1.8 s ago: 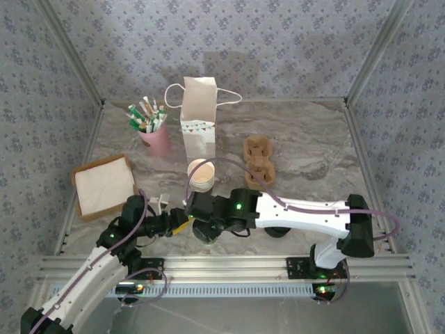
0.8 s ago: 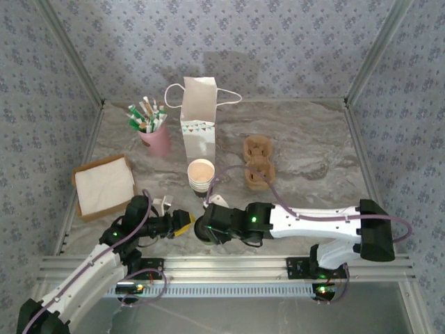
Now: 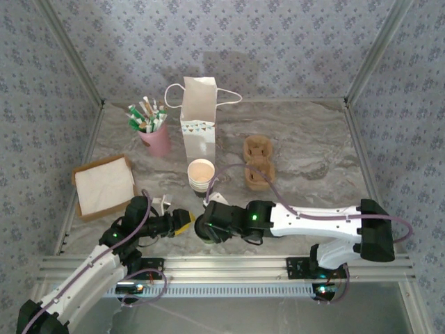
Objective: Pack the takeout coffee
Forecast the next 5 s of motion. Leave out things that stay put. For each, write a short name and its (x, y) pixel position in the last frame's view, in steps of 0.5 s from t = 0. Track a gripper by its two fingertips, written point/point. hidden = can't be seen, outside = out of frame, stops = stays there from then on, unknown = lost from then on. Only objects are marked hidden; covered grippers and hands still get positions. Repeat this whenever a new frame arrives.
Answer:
robot's right gripper: (212, 229)/(226, 218) (211, 231)/(226, 219) (210, 230)/(227, 215) (206, 235)/(222, 220) (205, 237)/(222, 219) (206, 238)/(223, 218) (206, 237)/(224, 217) (207, 238)/(225, 219) (206, 237)/(224, 219) (206, 236)/(225, 219) (202, 229)/(220, 211)

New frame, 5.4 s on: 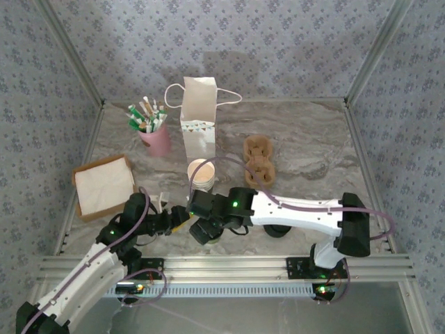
green coffee cup with black lid: (210, 228) (210, 228) (210, 228) (210, 228) (217, 225) (250, 208) (283, 192) (303, 183) stops
robot's left gripper: (185, 222)/(193, 215) (181, 224)/(191, 214) (180, 225)/(191, 214) (180, 224)/(191, 214) (180, 225)/(191, 214) (179, 218)/(192, 209) (190, 215)/(208, 212) (195, 212)/(213, 210) (195, 212)/(213, 211) (191, 208)/(210, 207) (169, 191)/(191, 186)
robot's right gripper: (200, 232)/(220, 213) (200, 234)/(218, 216) (201, 233)/(218, 217) (202, 232)/(218, 217) (204, 232)/(218, 217) (221, 207)/(239, 196) (274, 177)/(294, 174) (297, 175)/(317, 178) (295, 178)/(318, 182) (296, 172)/(321, 177) (255, 169)/(267, 171)

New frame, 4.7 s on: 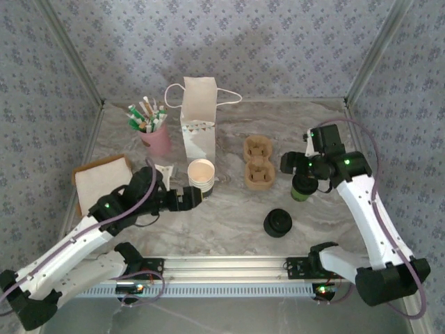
stack of paper cups: (201, 178) (201, 178) (201, 178) (194, 178) (181, 178) (168, 179) (159, 181) stops
robot's left gripper: (180, 196)/(201, 194) (167, 184)/(188, 179) (167, 185)/(188, 180) (167, 187)/(188, 182) (165, 188)/(186, 182) (165, 188)/(185, 183) (162, 186)/(183, 181) (172, 181)/(192, 177) (199, 175)/(222, 174) (220, 176)/(243, 176) (230, 169)/(242, 167)
robot's right gripper: (285, 165)/(307, 168) (237, 174)/(243, 174) (221, 183)/(226, 183) (211, 187)/(216, 188) (197, 184)/(202, 185) (183, 187)/(188, 188) (174, 190)/(180, 191) (191, 185)/(203, 185) (241, 170)/(262, 172) (263, 162)/(286, 169) (255, 155)/(274, 158)

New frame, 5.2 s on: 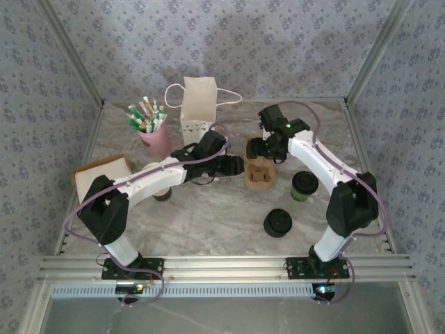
brown pulp cup carrier: (259, 161) (259, 161) (259, 161) (259, 161) (259, 161) (259, 161) (259, 161) (259, 160) (261, 156) (271, 150) (277, 151)
robot's left gripper: (230, 169)/(242, 168) (227, 176)/(238, 176) (228, 176)/(238, 175) (227, 176)/(238, 175) (227, 176)/(238, 175) (228, 176)/(237, 175) (228, 176)/(237, 175) (228, 178)/(237, 178) (228, 178)/(238, 178) (215, 159)/(238, 160) (167, 115)/(196, 113)
robot's right gripper: (252, 155)/(272, 155) (252, 155)/(267, 154) (252, 158)/(266, 156) (253, 158)/(266, 157) (253, 159)/(265, 158) (254, 159)/(264, 158) (255, 159)/(263, 158) (256, 158)/(264, 158) (257, 155)/(265, 155) (267, 147)/(276, 147) (274, 153)/(283, 154)

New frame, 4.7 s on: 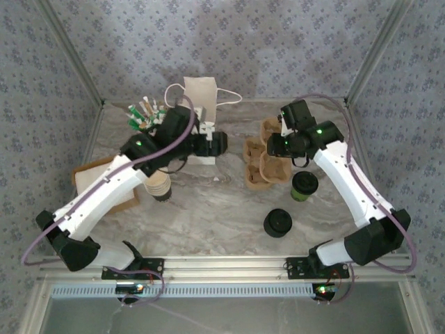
brown pulp cup carrier: (275, 150) (277, 152) (277, 153) (279, 153) (279, 152) (285, 149) (291, 147) (279, 139) (245, 135) (223, 136) (219, 143)
white paper bag: (200, 121) (200, 121) (200, 121) (200, 121) (207, 131) (213, 146) (217, 163) (219, 172) stops
robot's left gripper: (196, 140)/(223, 140) (166, 110)/(187, 108) (175, 113)/(183, 113) (181, 116)/(181, 116) (189, 123)/(189, 123) (187, 152)/(187, 152) (196, 170)/(196, 170) (199, 175)/(206, 173) (177, 169)/(193, 164) (161, 156)/(176, 149) (168, 152)/(182, 145)
robot's right gripper: (271, 149)/(280, 150) (274, 152)/(283, 153) (274, 152)/(283, 153) (275, 152)/(283, 153) (276, 151)/(284, 152) (282, 153)/(291, 154) (292, 148)/(301, 149) (279, 137)/(287, 139) (238, 132)/(245, 133) (219, 135)/(226, 136) (216, 142)/(223, 143)

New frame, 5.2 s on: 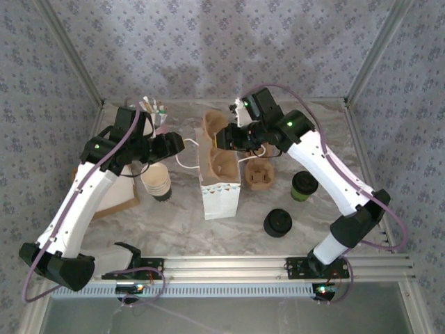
brown pulp cup carrier: (220, 146) (220, 150) (220, 154) (223, 158) (224, 160) (224, 163) (224, 165) (225, 166) (227, 166) (230, 166) (232, 168)
white paper bag: (219, 173) (219, 173) (220, 173) (223, 173) (224, 174) (223, 176) (224, 178) (226, 178) (228, 177) (231, 177) (232, 178)
robot's left gripper: (168, 152)/(182, 145) (169, 151)/(183, 145) (171, 151)/(184, 145) (171, 151)/(184, 145) (171, 150)/(184, 144) (172, 153)/(185, 147) (171, 155)/(184, 149) (173, 159)/(186, 152) (188, 163)/(197, 159) (190, 162)/(191, 162) (189, 161)/(189, 161)
robot's right gripper: (217, 145)/(224, 146) (218, 148)/(225, 149) (217, 152)/(224, 153) (220, 157)/(227, 158) (219, 161)/(227, 161) (218, 164)/(226, 163) (219, 167)/(227, 164) (220, 165)/(228, 163) (222, 165)/(230, 163) (227, 165)/(235, 163) (230, 165)/(238, 164)

